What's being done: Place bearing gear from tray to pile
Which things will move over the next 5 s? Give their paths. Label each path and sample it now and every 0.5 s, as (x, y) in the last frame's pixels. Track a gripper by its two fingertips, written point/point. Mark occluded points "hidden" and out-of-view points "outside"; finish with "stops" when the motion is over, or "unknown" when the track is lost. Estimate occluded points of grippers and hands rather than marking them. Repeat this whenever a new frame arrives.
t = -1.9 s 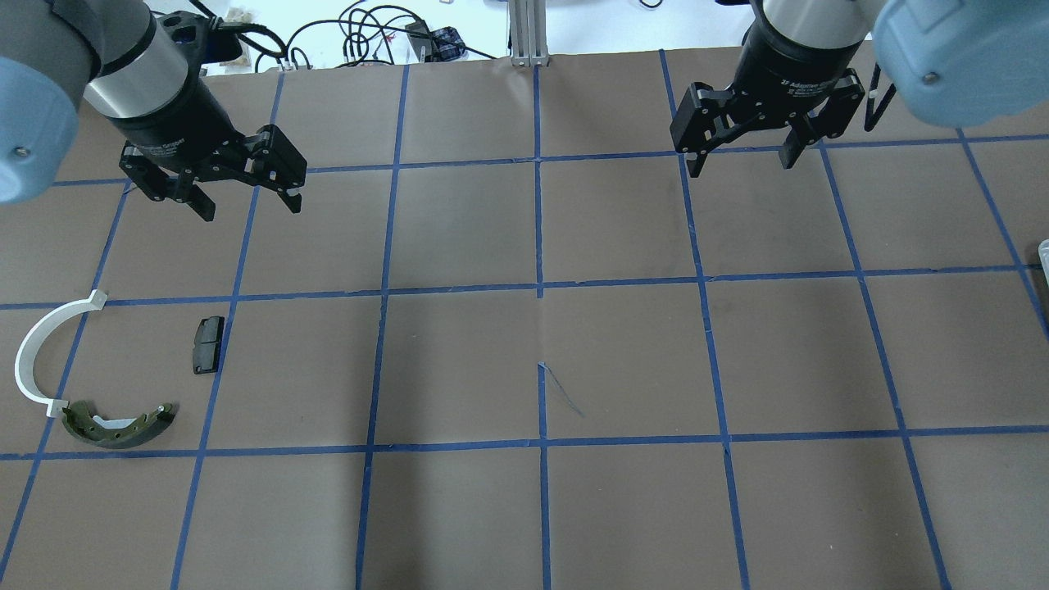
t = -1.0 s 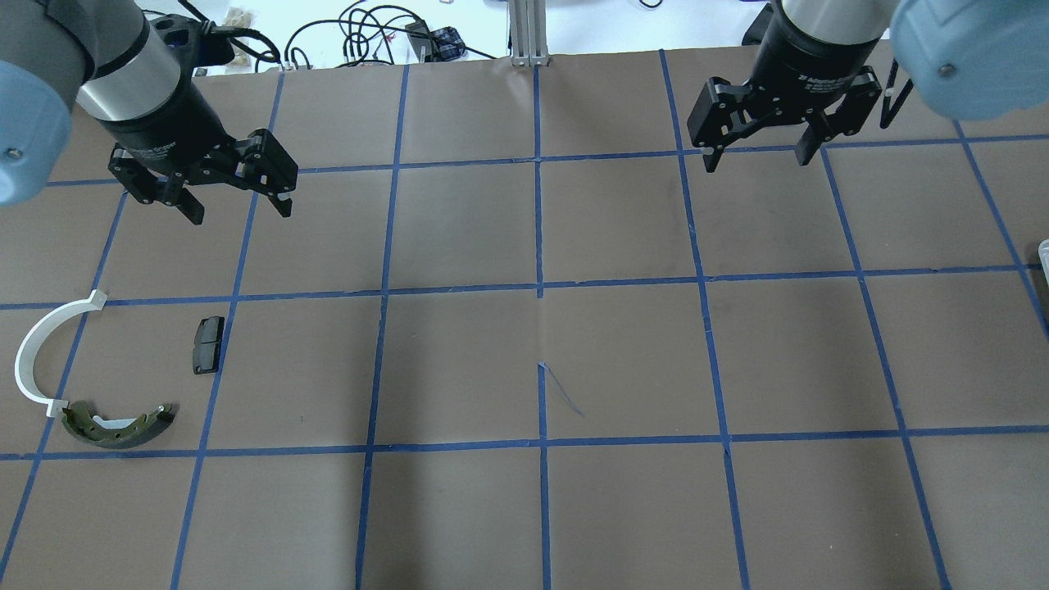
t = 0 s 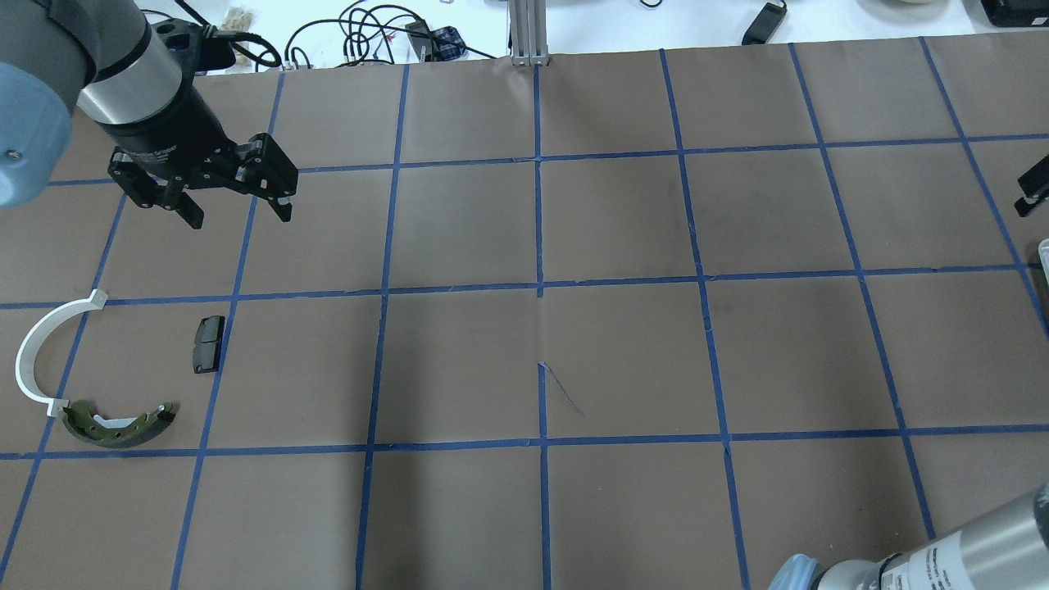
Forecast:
small black bearing gear: hidden hidden hidden hidden hidden hidden hidden hidden hidden (862, 208) (739, 229)
robot's right gripper: (1035, 209)/outside outside outside outside outside outside outside outside outside (862, 207)/(879, 204) (621, 270)/(637, 266)

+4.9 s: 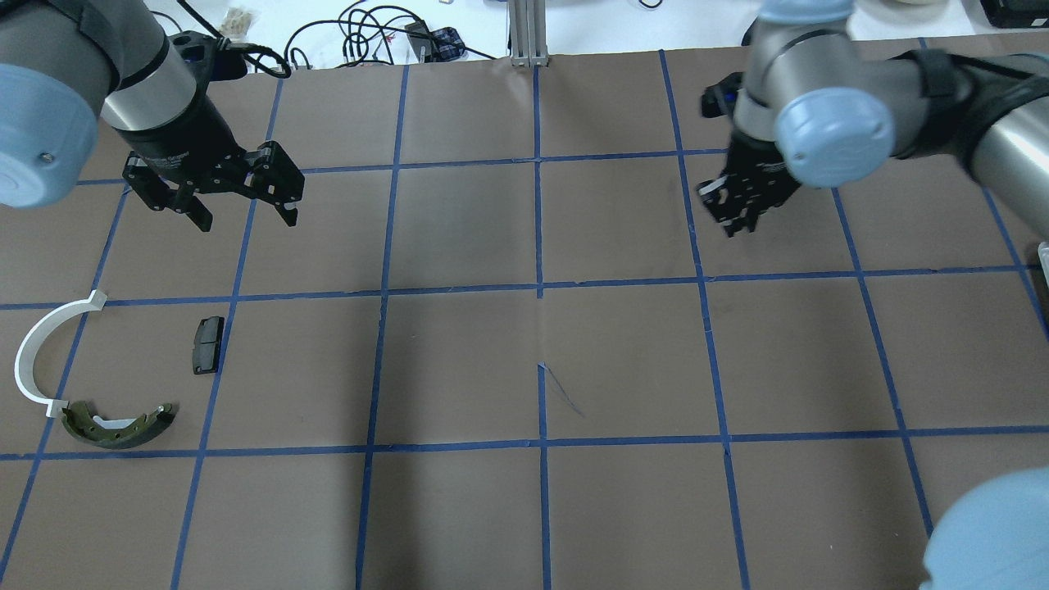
small black bearing gear: (739, 229) hidden hidden (500, 346) (500, 346) (500, 346) (500, 346) (500, 346) (496, 343) (448, 310) (401, 278)
robot's left gripper: (215, 225)/(293, 220) (219, 224)/(297, 218) (228, 228)/(304, 221) (264, 240)/(339, 234) (361, 274)/(430, 271) (423, 312)/(486, 312) (451, 333)/(510, 336) (462, 338)/(519, 343) (469, 343)/(520, 346) (488, 346)/(503, 347) (452, 302)/(468, 303)
robot's right gripper: (657, 256)/(674, 252) (518, 329)/(534, 328) (494, 322)/(521, 321) (595, 253)/(656, 245) (795, 197)/(859, 186) (951, 208)/(1020, 198) (1037, 239)/outside outside outside outside outside

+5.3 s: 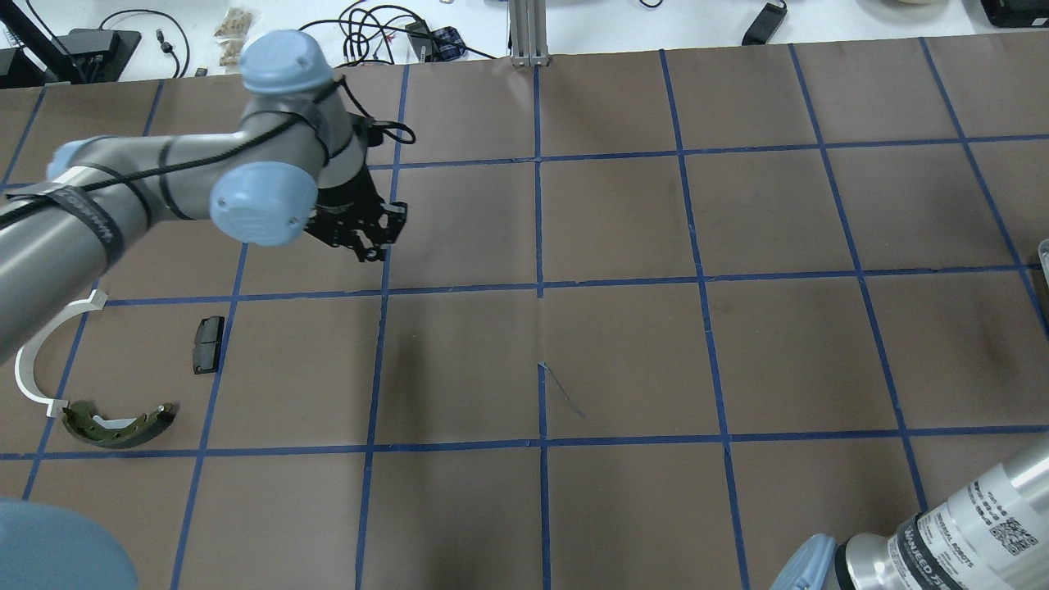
small black bearing gear: (370, 257) (257, 261) (160, 307) (139, 331) (148, 346) (151, 354) stops
robot's left gripper: (370, 260)/(386, 259) (232, 264)/(248, 261) (160, 308)/(176, 306) (137, 334)/(152, 332) (148, 349)/(161, 348) (144, 356)/(159, 355) (116, 348)/(165, 344) (134, 304)/(192, 298) (208, 281)/(269, 276) (319, 282)/(381, 273) (413, 300)/(475, 296)
robot's right gripper: outside outside outside outside outside (838, 232)/(855, 230) (625, 284)/(640, 283) (514, 330)/(528, 331) (521, 303)/(558, 304) (637, 207)/(705, 199) (685, 142)/(768, 130)

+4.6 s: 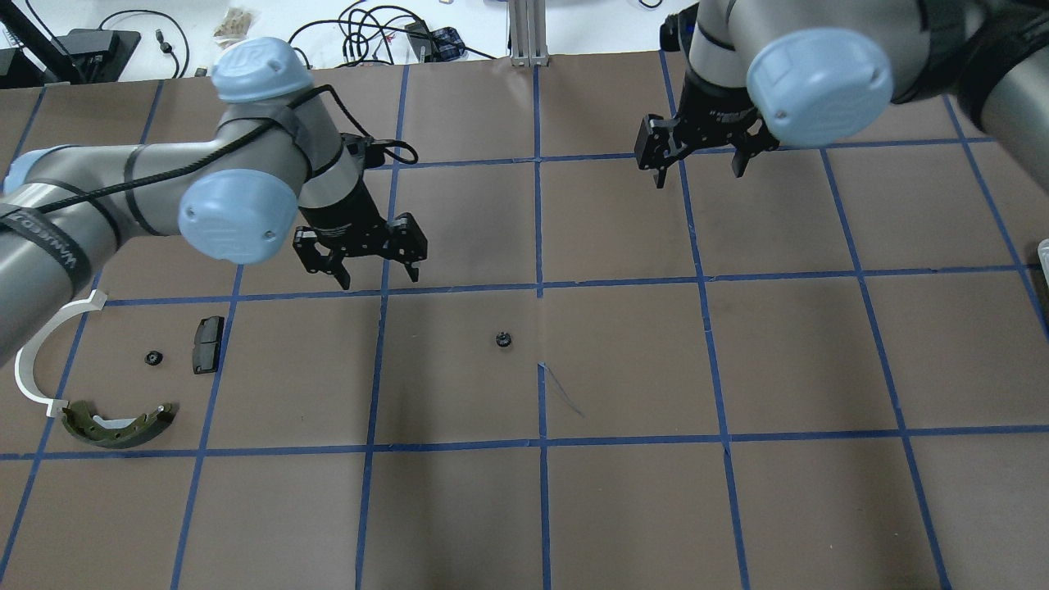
small black bearing gear: (503, 339) (503, 339) (503, 339) (503, 339) (501, 340) (492, 337) (421, 298) (288, 296) (140, 313) (124, 336) (124, 350)
robot's left gripper: (350, 285)/(412, 277) (427, 307)/(488, 305) (456, 327)/(515, 326) (466, 339)/(520, 338) (475, 347)/(518, 347) (488, 343)/(503, 343) (430, 306)/(445, 307) (275, 276)/(291, 277) (141, 316)/(155, 316) (113, 348)/(126, 348) (123, 355)/(137, 355)
robot's right gripper: (660, 182)/(733, 172) (691, 148)/(775, 135) (698, 160)/(784, 145) (701, 167)/(787, 152) (699, 177)/(783, 159) (704, 177)/(788, 160) (704, 177)/(788, 160) (703, 172)/(787, 155) (703, 175)/(787, 159) (695, 195)/(777, 182) (705, 189)/(791, 180)

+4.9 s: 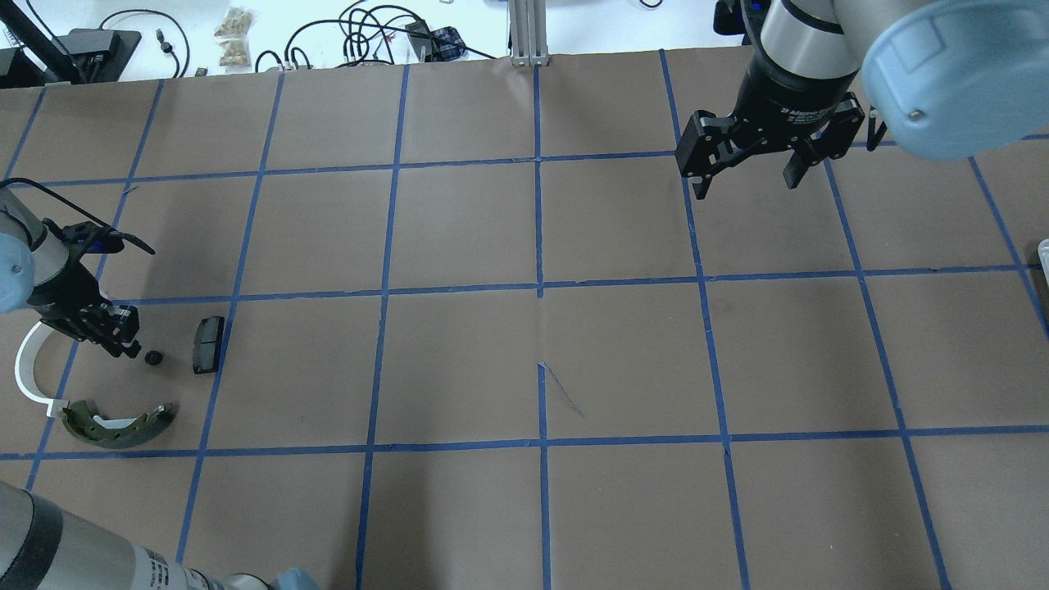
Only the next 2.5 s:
robot's left gripper: (122, 353)/(135, 354) (126, 359)/(139, 360) (111, 357)/(145, 358) (105, 298)/(160, 302) (167, 229)/(234, 234) (247, 233)/(326, 239)
robot's right gripper: (701, 191)/(786, 181) (729, 151)/(817, 149) (728, 171)/(818, 171) (723, 197)/(811, 198) stops

